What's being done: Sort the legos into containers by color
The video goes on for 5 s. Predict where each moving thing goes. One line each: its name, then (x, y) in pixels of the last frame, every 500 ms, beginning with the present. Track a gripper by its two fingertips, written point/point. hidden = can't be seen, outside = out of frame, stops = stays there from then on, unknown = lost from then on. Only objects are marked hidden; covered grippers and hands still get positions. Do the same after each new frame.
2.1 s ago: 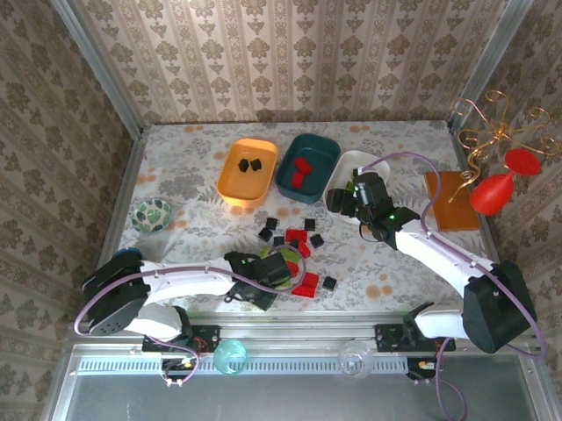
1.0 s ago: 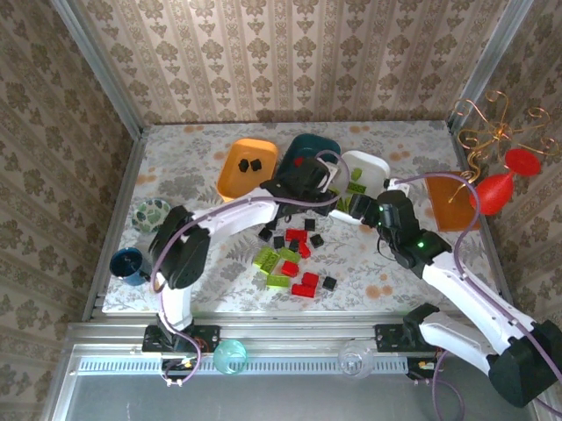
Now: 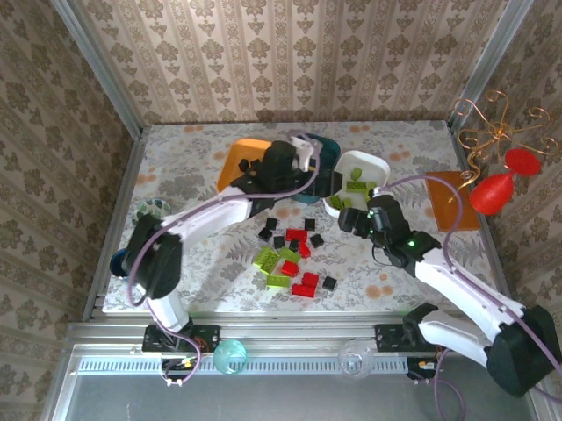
small red lego brick: (304, 250) (304, 250) hidden hidden hidden hidden hidden hidden (300, 174) stops
robot's left gripper: (319, 172)/(342, 179) (268, 214)/(295, 225) (241, 229)/(270, 237) (240, 228)/(269, 236) (239, 228)/(268, 236) (234, 231)/(264, 238) (230, 235)/(260, 240) (243, 229)/(264, 232) (253, 228)/(271, 232) (256, 229)/(272, 233) (258, 228)/(266, 230)
robot's right gripper: (345, 214)/(370, 218) (311, 228)/(331, 225) (302, 247)/(315, 242) (301, 249)/(309, 245) (305, 248)/(310, 245) (304, 192)/(309, 191) (291, 160)/(310, 159) (295, 179)/(317, 175) (306, 196)/(328, 194) (309, 193)/(331, 191) (313, 194)/(336, 193)

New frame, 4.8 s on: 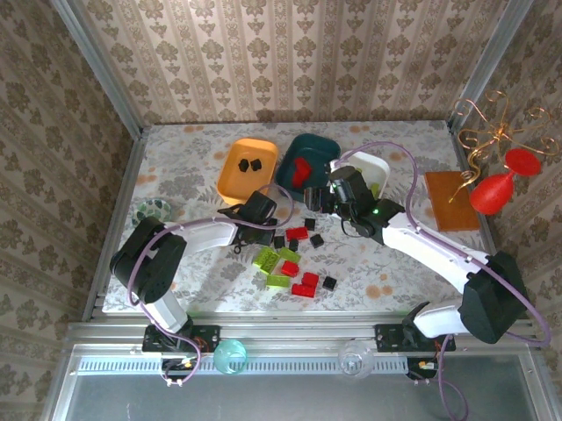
robot's left gripper: (259, 231)/(268, 234) (244, 187)/(254, 187) (231, 170)/(251, 169) (240, 182)/(270, 184) (207, 217)/(239, 217) (206, 223)/(238, 222) (206, 223)/(237, 222) (205, 226)/(237, 224) (209, 229)/(239, 228) (241, 248)/(267, 253) (257, 256)/(277, 264)
robot's right gripper: (311, 192)/(334, 191) (315, 196)/(337, 195) (318, 207)/(341, 206) (295, 224)/(317, 221) (263, 224)/(283, 219) (261, 226)/(276, 222) (269, 226)/(277, 222) (242, 179)/(251, 176) (232, 173)/(253, 168) (268, 194)/(290, 189) (293, 209)/(316, 205)

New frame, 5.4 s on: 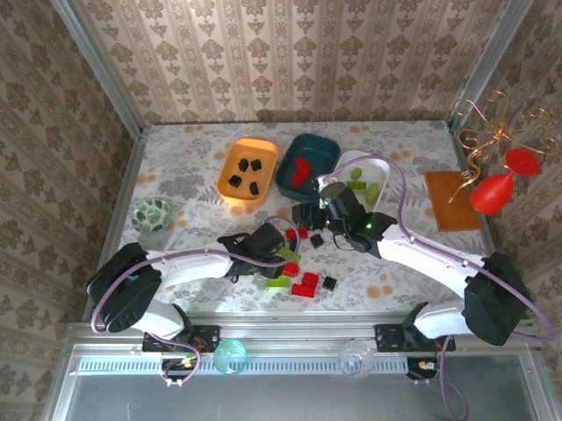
black lego brick: (317, 240) (317, 240) (317, 240) (317, 240) (317, 240) (317, 240) hidden hidden hidden hidden (231, 193)
robot's left gripper: (263, 258)/(278, 265) (268, 257)/(276, 261) (285, 232)/(293, 236) (341, 181)/(349, 184) (339, 172)/(356, 179) (283, 195)/(311, 204) (245, 225)/(275, 232) (225, 234)/(256, 237) (220, 243)/(251, 243) (221, 244)/(251, 244) (236, 245)/(264, 247)
robot's right gripper: (297, 209)/(320, 205) (301, 205)/(325, 202) (323, 203)/(348, 203) (352, 206)/(378, 209) (343, 221)/(369, 222) (317, 249)/(340, 245) (312, 243)/(325, 239) (299, 225)/(308, 222) (249, 183)/(257, 180) (237, 175)/(258, 170) (267, 193)/(288, 188)

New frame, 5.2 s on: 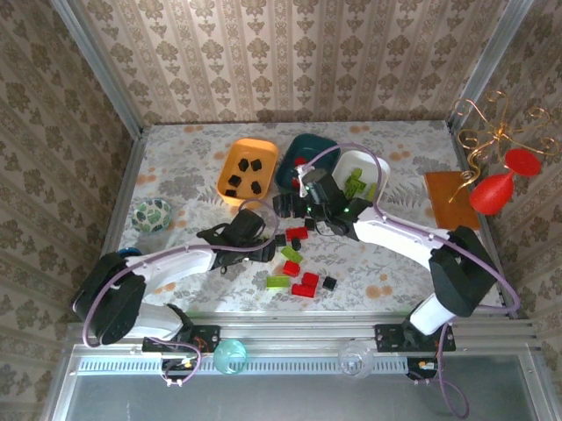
robot's left gripper: (243, 243)/(269, 247) (247, 241)/(270, 247) (254, 242)/(265, 245) (273, 224)/(283, 227) (334, 190)/(344, 194) (334, 184)/(354, 190) (280, 205)/(307, 211) (245, 230)/(274, 234) (240, 230)/(269, 231) stops
robot's right gripper: (277, 200)/(299, 196) (286, 197)/(308, 193) (292, 195)/(315, 191) (314, 196)/(338, 195) (352, 198)/(378, 200) (352, 207)/(379, 209) (328, 227)/(353, 225) (319, 264)/(338, 259) (324, 282)/(345, 275) (319, 277)/(340, 270) (324, 291)/(343, 281)

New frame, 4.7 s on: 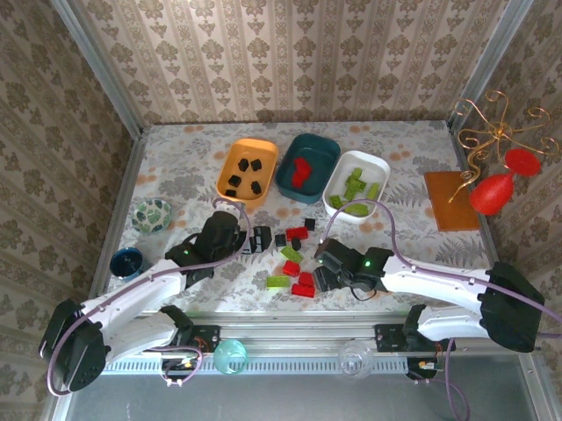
robot's left gripper: (237, 230)/(266, 230) (237, 230)/(265, 230) (234, 230)/(262, 229) (219, 229)/(249, 227) (217, 235)/(247, 233) (222, 238)/(251, 237) (257, 240)/(281, 244) (274, 251)/(297, 260) (272, 235)/(291, 242) (267, 235)/(281, 239) (259, 233)/(280, 238)
robot's right gripper: (321, 278)/(340, 270) (319, 288)/(338, 278) (318, 279)/(327, 274) (294, 221)/(303, 217) (244, 176)/(253, 174) (248, 180)/(268, 176) (292, 210)/(313, 206) (314, 222)/(336, 219) (320, 222)/(343, 220) stops

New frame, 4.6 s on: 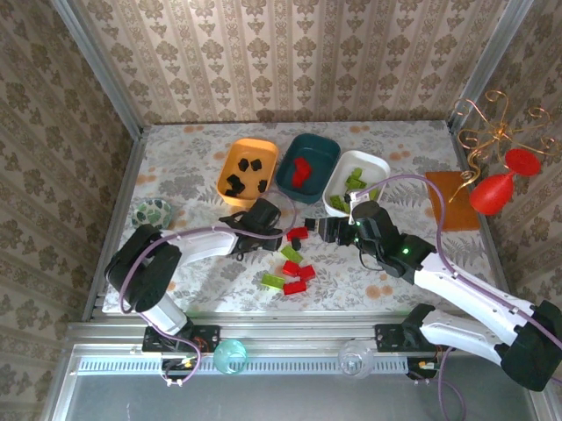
robot's left gripper: (263, 234)/(276, 237) (259, 232)/(278, 236) (260, 233)/(271, 234) (255, 193)/(266, 193) (240, 174)/(256, 172) (241, 172)/(270, 170) (233, 214)/(262, 214) (223, 226)/(252, 224) (219, 227)/(249, 224) (218, 235)/(247, 232) (218, 237)/(248, 234)
robot's right gripper: (323, 221)/(345, 218) (323, 221)/(345, 219) (324, 220)/(347, 218) (325, 222)/(348, 220) (318, 232)/(341, 230) (297, 255)/(319, 249) (289, 249)/(305, 245) (292, 244)/(301, 242) (291, 224)/(297, 222) (250, 181)/(256, 180) (245, 182)/(264, 179)

